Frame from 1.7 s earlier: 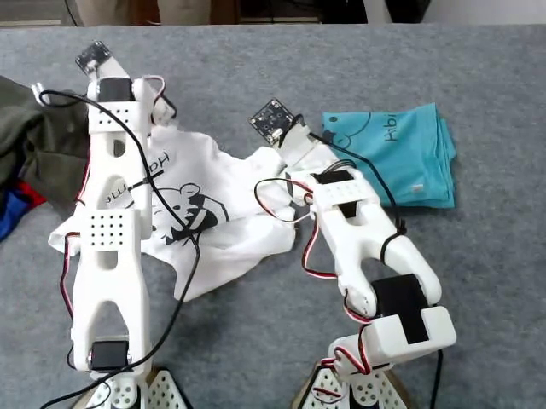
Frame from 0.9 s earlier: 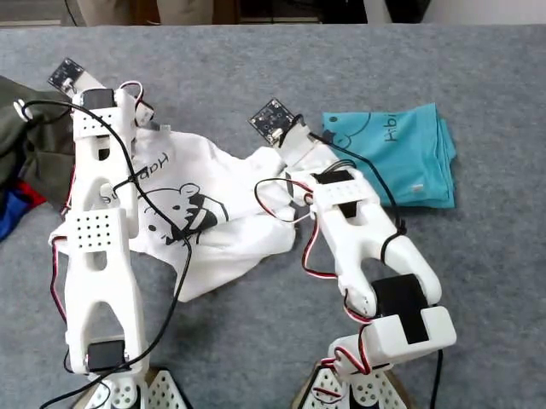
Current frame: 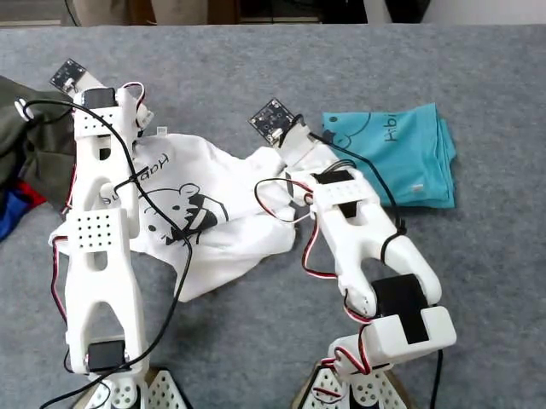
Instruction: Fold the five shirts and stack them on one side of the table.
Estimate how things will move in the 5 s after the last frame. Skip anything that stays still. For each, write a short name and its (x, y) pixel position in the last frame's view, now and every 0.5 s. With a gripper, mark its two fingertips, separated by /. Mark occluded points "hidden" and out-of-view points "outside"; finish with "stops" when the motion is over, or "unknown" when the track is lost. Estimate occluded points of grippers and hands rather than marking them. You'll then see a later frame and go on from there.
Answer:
white printed T-shirt: (184, 210) (187, 201) (213, 171) (256, 156) (278, 270) (258, 256) (248, 247) (245, 246) stops
left gripper: (123, 141)/(128, 138) (109, 120)/(115, 116) (73, 72)/(80, 70) (16, 49)/(24, 49) (19, 206)/(30, 204) (64, 180)/(75, 179) (84, 164)/(93, 163) (96, 163)/(103, 161) (108, 162)/(113, 158) (105, 164)/(111, 160) (103, 165)/(109, 162)
right gripper: (288, 175)/(292, 170) (295, 145)/(302, 139) (360, 127)/(377, 116) (476, 146)/(508, 131) (521, 229)/(544, 220) (379, 147)/(397, 134) (328, 136)/(347, 122) (309, 151)/(330, 138) (290, 167)/(314, 153) (302, 174)/(325, 161) (314, 181)/(337, 170)

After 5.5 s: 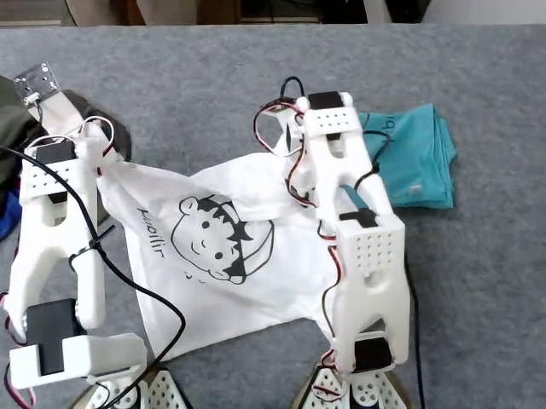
white printed T-shirt: (241, 245) (241, 245) (241, 245) (241, 245) (241, 245) (241, 245) (241, 245) (239, 241) (241, 224) (275, 215) (282, 261)
left gripper: (100, 165)/(106, 162) (100, 165)/(106, 162) (100, 165)/(106, 162) (99, 165)/(105, 162) (98, 165)/(104, 162) (97, 165)/(103, 162) (97, 165)/(103, 162) (93, 162)/(99, 158) (66, 149)/(73, 146) (19, 164)/(29, 161) (2, 235)/(11, 235)
right gripper: (299, 189)/(320, 178) (301, 187)/(323, 176) (303, 186)/(325, 175) (297, 190)/(319, 178) (292, 194)/(312, 180) (293, 195)/(310, 183) (305, 193)/(313, 187) (311, 179)/(318, 174) (341, 139)/(353, 134) (426, 121)/(457, 113) (491, 182)/(530, 173)

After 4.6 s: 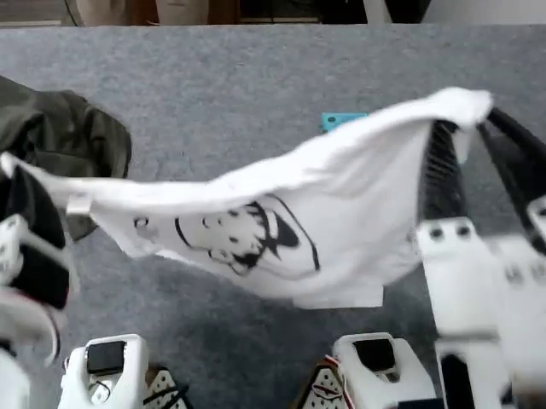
white printed T-shirt: (282, 213) (282, 273) (244, 239) (237, 223) (230, 207) (224, 192) (241, 215) (237, 222) stops
left gripper: (10, 167)/(20, 164) (0, 252)/(9, 252) (29, 170)/(39, 168) (36, 153)/(45, 151) (44, 137)/(52, 135) (51, 121)/(58, 118) (106, 193)/(113, 192) (90, 204)/(97, 204) (95, 216)/(102, 214) (99, 227)/(106, 225) (101, 228)/(111, 226)
right gripper: (444, 118)/(478, 109) (503, 198)/(543, 189) (368, 101)/(394, 89) (350, 101)/(371, 90) (333, 101)/(348, 92) (316, 101)/(324, 94) (328, 153)/(337, 147) (333, 223)/(341, 217) (335, 249)/(343, 243) (338, 274)/(346, 268) (334, 276)/(343, 269)

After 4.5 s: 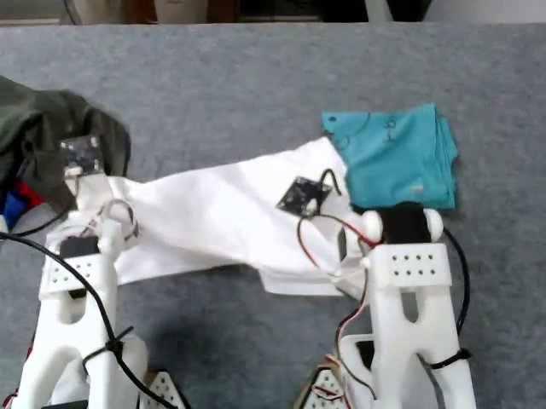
olive green shirt: (61, 152) (61, 152) (61, 152) (61, 152) (61, 152) (61, 152) (61, 152) (61, 152) (61, 152) (57, 151) (21, 149)
red shirt: (30, 193) (30, 193) (30, 193) (30, 193) (30, 193) hidden (30, 193) (30, 193) (30, 193) (24, 193) (43, 140)
royal blue shirt: (11, 212) (11, 212) (11, 212) (11, 212) (11, 212) (11, 212) (11, 212) (11, 212) (11, 212) (11, 212) (38, 118)
left gripper: (99, 227)/(106, 225) (101, 228)/(111, 226) (103, 229)/(117, 227) (103, 231)/(123, 230) (97, 239)/(130, 237) (86, 202)/(117, 195) (97, 193)/(126, 187) (96, 192)/(121, 183) (77, 158)/(102, 148) (70, 160)/(95, 152) (0, 177)/(24, 162)
right gripper: (338, 274)/(346, 268) (334, 276)/(343, 269) (331, 277)/(341, 269) (329, 279)/(343, 269) (338, 282)/(357, 266) (328, 245)/(350, 228) (309, 179)/(330, 164) (326, 172)/(346, 159) (319, 162)/(340, 147) (326, 152)/(346, 135) (326, 152)/(346, 135)

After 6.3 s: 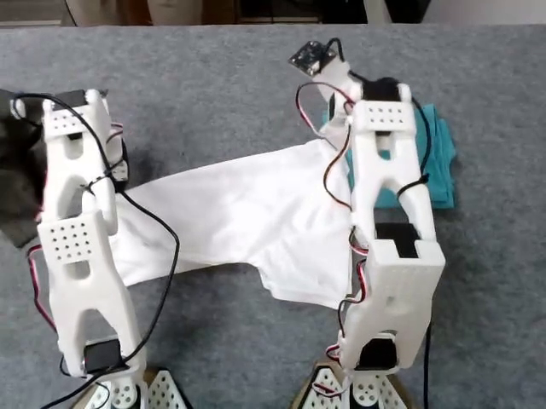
left gripper: (96, 198)/(119, 192) (90, 204)/(116, 199) (104, 235)/(129, 234) (110, 262)/(134, 264) (105, 254)/(130, 255) (105, 221)/(130, 219) (100, 203)/(124, 197) (78, 184)/(102, 176) (65, 203)/(93, 195) (61, 231)/(95, 223) (67, 247)/(101, 239)
right gripper: (334, 153)/(355, 139) (340, 136)/(361, 121) (330, 150)/(351, 135) (325, 158)/(346, 144) (323, 161)/(344, 146) (317, 164)/(338, 149) (330, 162)/(350, 148) (342, 155)/(363, 141) (324, 230)/(338, 210) (303, 294)/(310, 269) (287, 300)/(291, 275)

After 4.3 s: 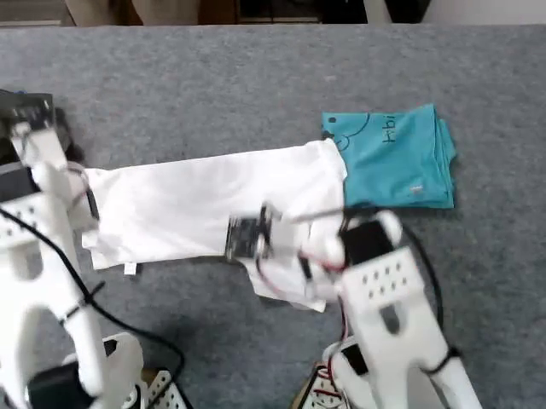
white printed T-shirt: (228, 212) (228, 212) (228, 212) (228, 212) (228, 212) (226, 213) (220, 211) (214, 205) stops
left gripper: (58, 220)/(90, 211) (67, 247)/(101, 239) stops
right gripper: (309, 288)/(317, 262) (293, 303)/(298, 279) (288, 299)/(292, 274) (291, 302)/(295, 278) (288, 299)/(291, 284) (287, 284)/(290, 276) (282, 252)/(285, 245) (268, 209)/(271, 202) (265, 188)/(268, 180) (276, 184)/(280, 176) (266, 195)/(270, 181)

